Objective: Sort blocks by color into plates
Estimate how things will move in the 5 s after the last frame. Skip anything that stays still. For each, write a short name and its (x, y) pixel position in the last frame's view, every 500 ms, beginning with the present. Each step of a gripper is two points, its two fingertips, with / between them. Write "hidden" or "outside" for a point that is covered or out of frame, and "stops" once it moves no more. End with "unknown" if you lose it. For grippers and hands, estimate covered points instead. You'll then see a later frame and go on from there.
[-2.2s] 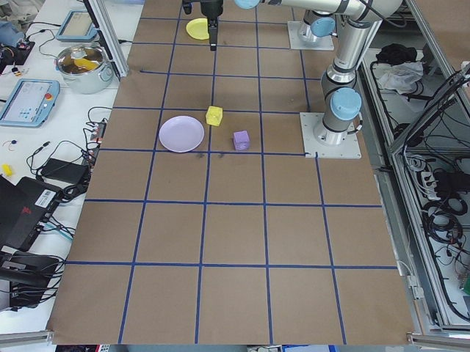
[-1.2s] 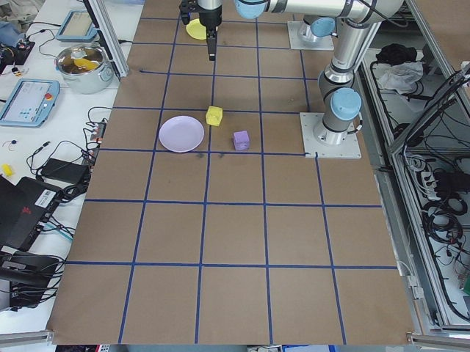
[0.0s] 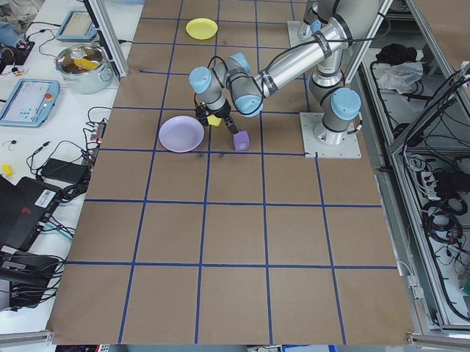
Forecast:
purple block: (241, 140) (241, 140) (241, 140) (241, 141) (242, 141) (237, 139) (231, 135) (197, 130) (183, 131) (176, 133) (174, 134)
robot's left gripper: (236, 134)/(228, 116) (244, 143)/(236, 125) (245, 146)/(237, 128) (242, 149)/(237, 133) (241, 148)/(238, 137) (239, 147)/(237, 137) (228, 140)/(227, 129) (193, 135)/(194, 123) (179, 135)/(180, 124) (173, 138)/(176, 122) (172, 136)/(175, 118)

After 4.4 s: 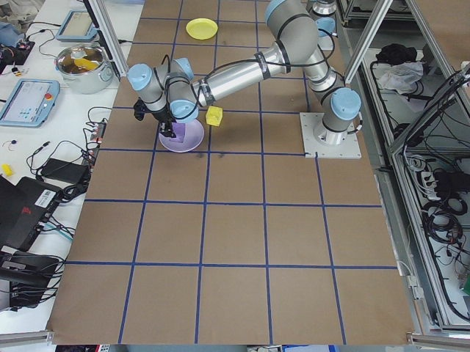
robot's left gripper: (173, 137)/(176, 123) (172, 138)/(176, 120) (176, 116)/(181, 99) (197, 115)/(205, 99) (203, 118)/(211, 103) (207, 123)/(213, 107) (211, 122)/(216, 106) (212, 123)/(216, 107) (211, 123)/(215, 107) (214, 120)/(218, 104) (215, 122)/(219, 106)

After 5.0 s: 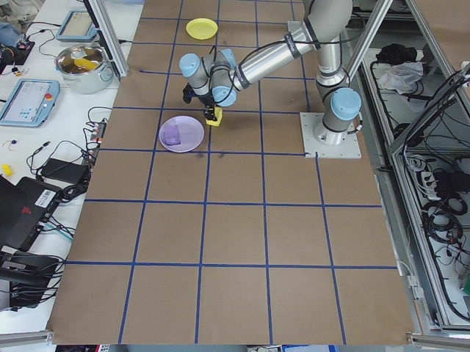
yellow block: (214, 116) (215, 113) (216, 110) (223, 96) (236, 70) (237, 64) (234, 64) stops
robot's left gripper: (215, 122)/(219, 106) (210, 124)/(213, 113) (210, 118)/(211, 112) (219, 98)/(219, 92) (236, 71)/(235, 64) (236, 67)/(235, 61) (233, 67)/(232, 55) (225, 66)/(223, 49) (204, 70)/(204, 51) (198, 36)/(201, 16) (195, 37)/(198, 18)
robot's right gripper: outside outside outside outside outside outside outside outside (217, 1)/outside (223, 29)/(223, 20) (228, 57)/(227, 47)

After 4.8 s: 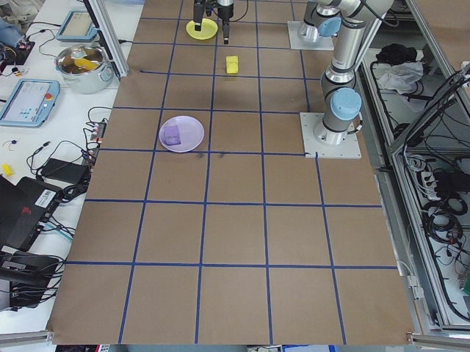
yellow block: (232, 65) (232, 65) (232, 65) (228, 61) (218, 53) (209, 43) (199, 26) (197, 23) (199, 24) stops
robot's left gripper: (198, 32)/(201, 13) (189, 42)/(193, 25) (187, 45)/(191, 27) (201, 45)/(205, 27) (209, 59)/(213, 41) (210, 60)/(214, 43) (209, 58)/(213, 41) (208, 52)/(212, 34) (210, 59)/(214, 42) stops
robot's right gripper: (226, 45)/(226, 35) (230, 64)/(228, 54) (233, 71)/(232, 61) (233, 74)/(230, 65) (225, 67)/(223, 60) (205, 48)/(204, 41) (194, 28)/(193, 21) (194, 22)/(193, 16) (199, 24)/(198, 18) (200, 24)/(198, 14) (198, 5)/outside

